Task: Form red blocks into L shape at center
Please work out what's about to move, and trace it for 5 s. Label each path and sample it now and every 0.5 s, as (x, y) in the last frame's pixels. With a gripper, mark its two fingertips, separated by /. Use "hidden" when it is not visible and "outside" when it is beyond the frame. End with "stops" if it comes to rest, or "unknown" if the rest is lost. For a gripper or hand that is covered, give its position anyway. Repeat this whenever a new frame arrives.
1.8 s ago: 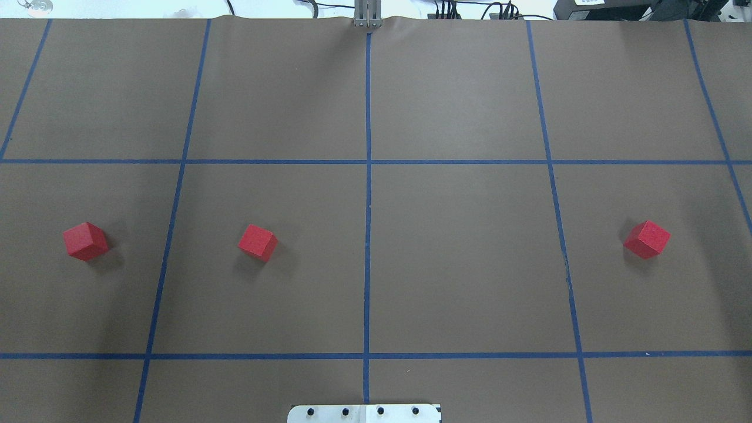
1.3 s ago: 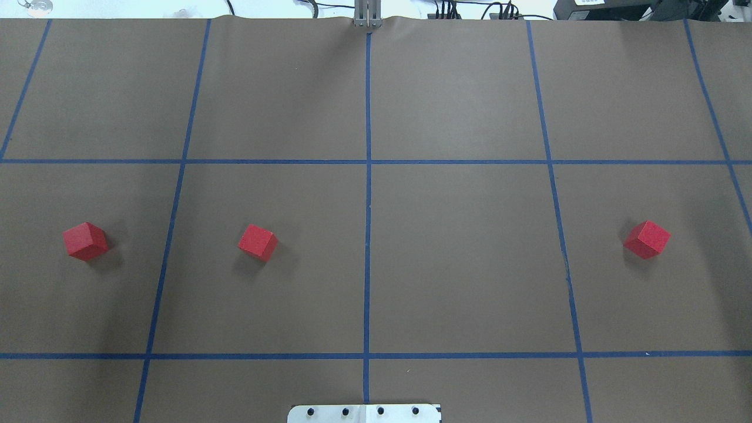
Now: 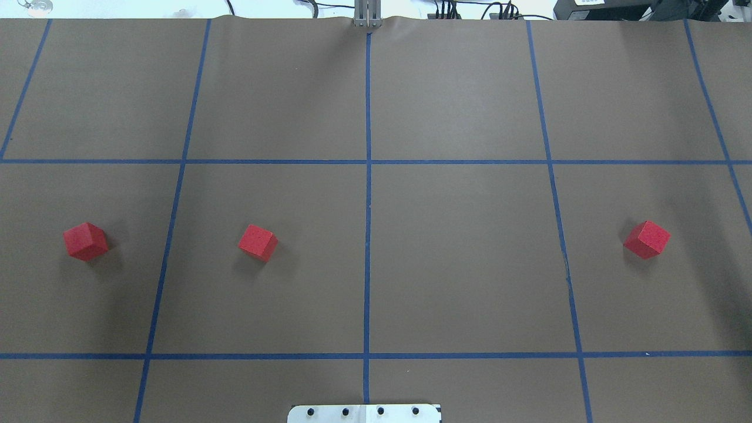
red cube: (647, 240) (647, 240) (647, 240) (647, 240) (647, 240) (647, 240) (647, 240) (644, 240) (640, 238) (629, 226) (558, 209)
robot's right gripper: outside outside (693, 161)/(737, 168) (638, 189)/(682, 200) (633, 213)/(676, 232) (638, 225)/(679, 246) (634, 226)/(674, 247) (625, 228)/(665, 247) (629, 229)/(661, 244) (621, 219)/(647, 229) (554, 206)/(580, 207)

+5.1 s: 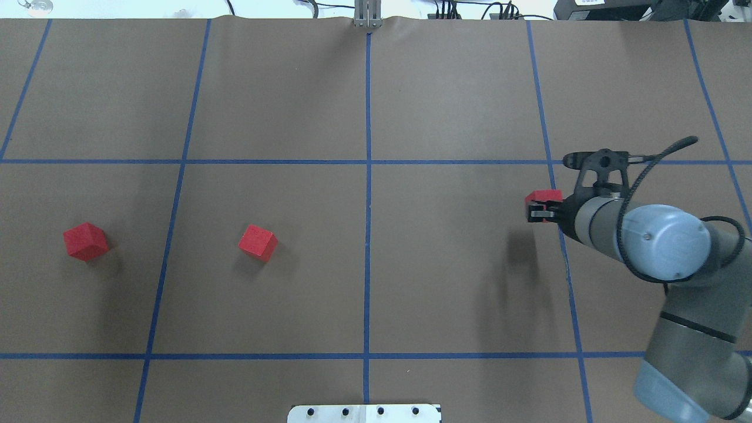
red cube: (544, 206) (472, 206) hidden hidden hidden hidden hidden hidden hidden (367, 251) (367, 251)
robot's left gripper: outside outside outside outside outside outside outside outside outside (102, 139)/(132, 156) (194, 180)/(229, 195)
robot's right gripper: (531, 206)/(558, 205) (418, 210)/(445, 207) (366, 230)/(392, 229) (354, 245)/(380, 245) (352, 249)/(378, 249) (353, 251)/(379, 251) (344, 252)/(384, 252) (345, 232)/(392, 233) (416, 151)/(466, 152) (557, 93)/(609, 86) (717, 89)/outside

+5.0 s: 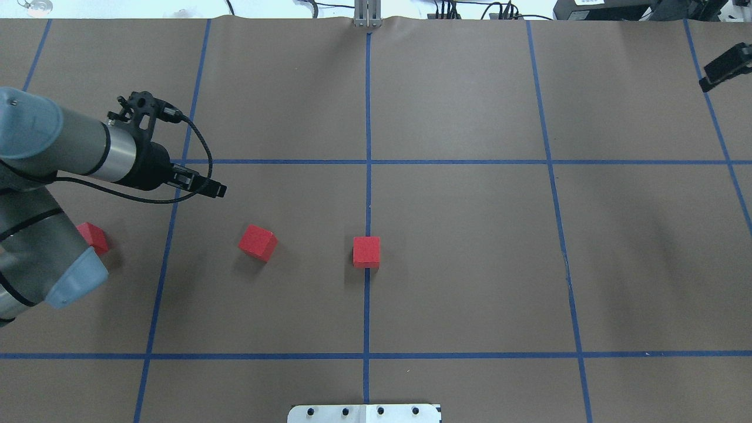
robot's left gripper: (188, 178)/(222, 192) (227, 202)/(264, 218) (238, 216)/(276, 233) (238, 227)/(273, 243) (239, 231)/(269, 245) (248, 244)/(266, 251) (254, 242)/(277, 250) (237, 237)/(280, 249) (233, 238)/(276, 250) (240, 239)/(281, 250) (250, 241)/(276, 247)
robot's right gripper: (703, 88)/outside outside outside stops

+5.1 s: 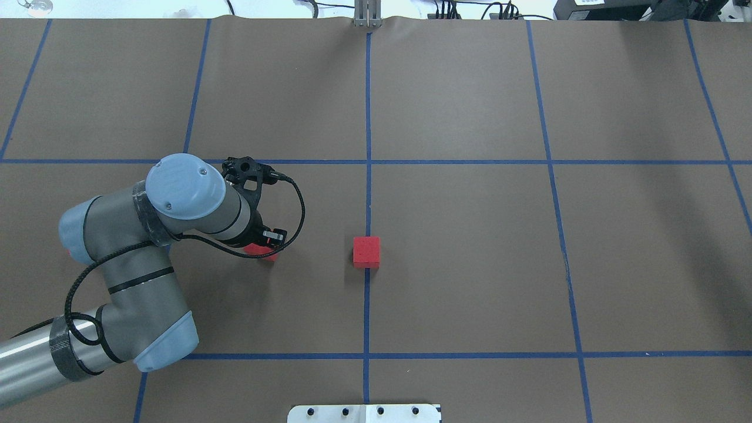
red cube: (261, 243) (282, 219) (332, 196) (368, 198) (376, 216) (373, 220) (368, 224) stops
robot's left gripper: (251, 239)/(276, 245) (261, 213)/(287, 218) (325, 188)/(352, 190) (361, 194)/(387, 196) (365, 211)/(391, 212) (361, 217)/(387, 218) (357, 222)/(382, 223) stops

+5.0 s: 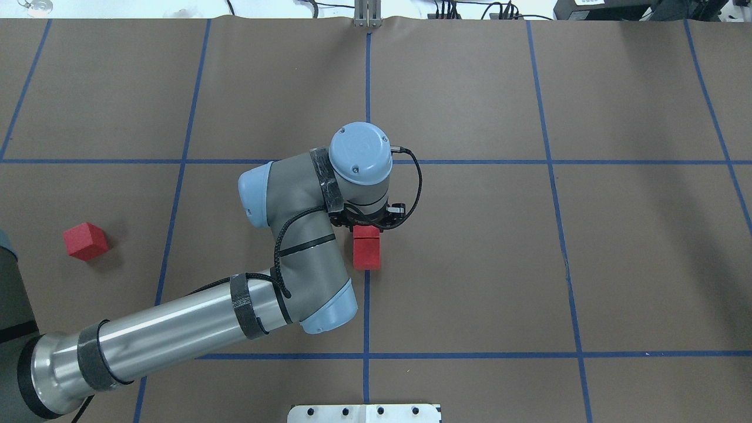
robot's left gripper: (355, 227)/(380, 228) (355, 228)/(380, 228) (354, 228)/(380, 228) (354, 228)/(380, 228) (347, 225)/(388, 226) (333, 207)/(377, 212) (217, 180)/(256, 198) (106, 180)/(134, 208) (57, 195)/(76, 229) (48, 205)/(68, 239) (58, 211)/(79, 244)

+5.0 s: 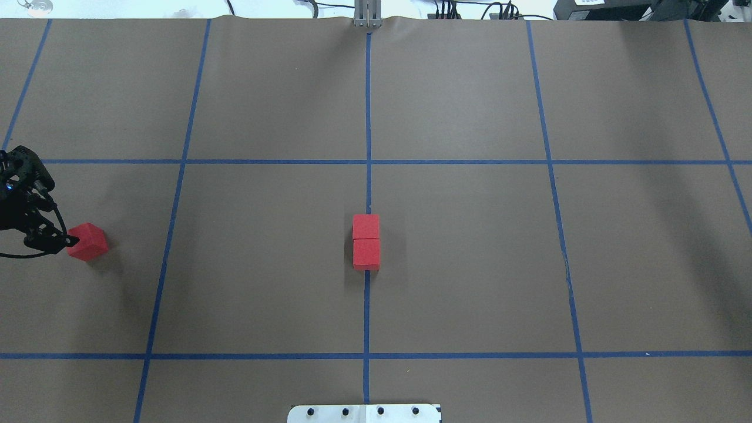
red cube: (86, 241) (86, 241) (86, 241) (87, 242) (88, 243) (105, 237) (142, 221) (186, 166) (211, 122) (218, 131) (228, 144)
robot's left gripper: (56, 210)/(76, 243) (72, 219)/(92, 252) (77, 227)/(96, 260) (78, 235)/(95, 266) (77, 240)/(91, 266) (86, 241)/(98, 263) (136, 224)/(147, 243) (179, 164)/(191, 185) (204, 120)/(218, 142) (209, 120)/(222, 143) (218, 141)/(223, 166)

